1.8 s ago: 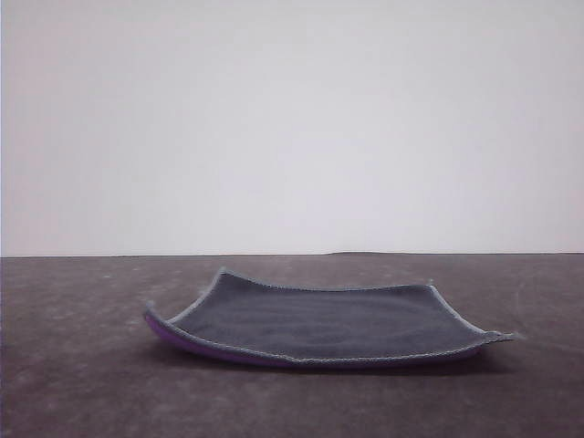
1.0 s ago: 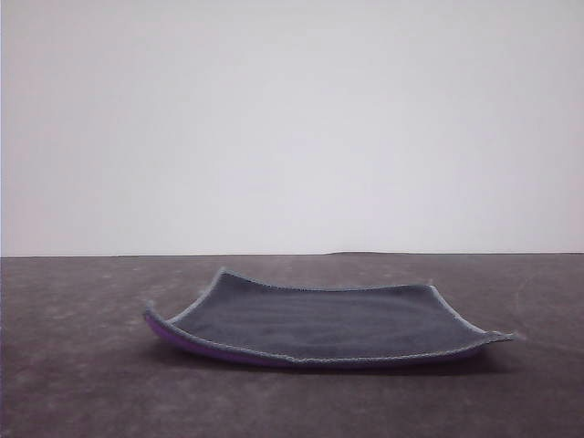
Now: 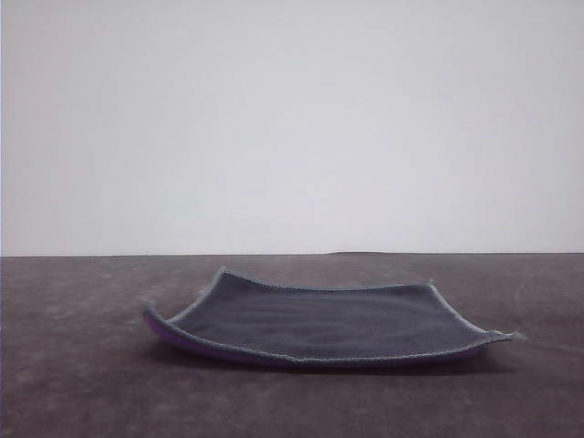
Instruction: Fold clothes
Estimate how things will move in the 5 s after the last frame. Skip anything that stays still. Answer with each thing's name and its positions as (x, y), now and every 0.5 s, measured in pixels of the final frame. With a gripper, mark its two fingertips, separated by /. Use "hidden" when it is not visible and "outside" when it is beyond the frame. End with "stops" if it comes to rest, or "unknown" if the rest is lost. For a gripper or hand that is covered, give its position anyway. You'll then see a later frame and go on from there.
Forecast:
purple and gray cloth: (321, 325) (321, 325) (321, 325) (321, 325) (321, 325) (321, 325) (321, 325) (321, 315) (321, 312) (321, 314) (322, 321)
robot's left gripper: outside (137, 142)/(137, 142) (180, 225)/(198, 212) (176, 231)/(200, 214) (196, 271)/(218, 254) (232, 292)/(253, 273) (245, 284)/(246, 283) (219, 281)/(220, 281) (203, 271)/(203, 270) (190, 279)/(193, 276) (180, 280)/(193, 266)
robot's right gripper: outside (506, 136)/(506, 137) (463, 214)/(487, 229) (457, 211)/(488, 232) (441, 226)/(470, 249) (418, 273)/(444, 298) (411, 294)/(411, 294) (408, 279)/(408, 279) (419, 276)/(419, 276) (430, 276)/(435, 284) (434, 272)/(447, 290)

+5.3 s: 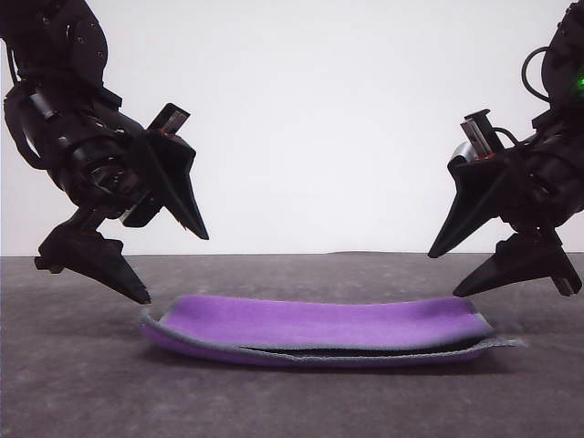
purple and gray cloth: (323, 332) (323, 332) (323, 332) (323, 332) (323, 332) (323, 332) (321, 330) (285, 322) (251, 311) (242, 318) (241, 323)
robot's left gripper: (159, 292)/(199, 246) (162, 275)/(199, 231) (103, 172)/(142, 152) (26, 230)/(73, 207) (49, 219)/(95, 197) (60, 214)/(105, 192) (61, 214)/(106, 192) (66, 211)/(111, 189) (66, 211)/(111, 189) (66, 211)/(111, 189) (30, 219)/(77, 197)
robot's right gripper: (432, 260)/(453, 291) (426, 229)/(454, 273) (470, 96)/(496, 129) (511, 161)/(546, 191) (481, 274)/(524, 313) (449, 314)/(467, 334) (433, 307)/(433, 308) (312, 260)/(312, 260) (201, 254)/(201, 254) (176, 242)/(207, 289) (232, 212)/(261, 253)

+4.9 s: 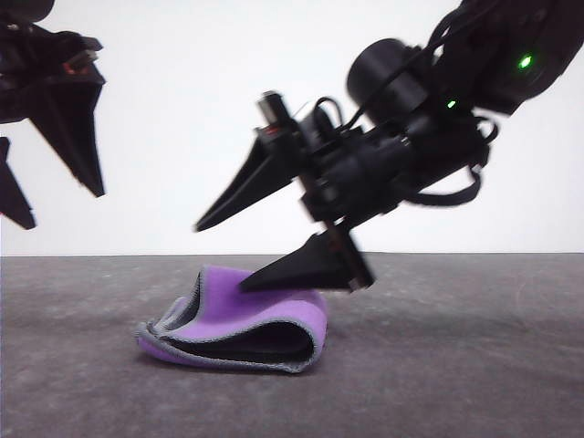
robot's left gripper: (42, 220)/(88, 198) outside/(25, 168) outside/(16, 168) outside outside outside outside outside stops
robot's right gripper: (207, 229)/(236, 274) (423, 218)/(463, 230) (521, 195)/(551, 199) (540, 198)/(540, 198) (540, 198)/(540, 198) (539, 198)/(540, 198) (539, 198)/(540, 198) (540, 198)/(540, 198) (539, 198)/(540, 198) (538, 197)/(538, 197) outside

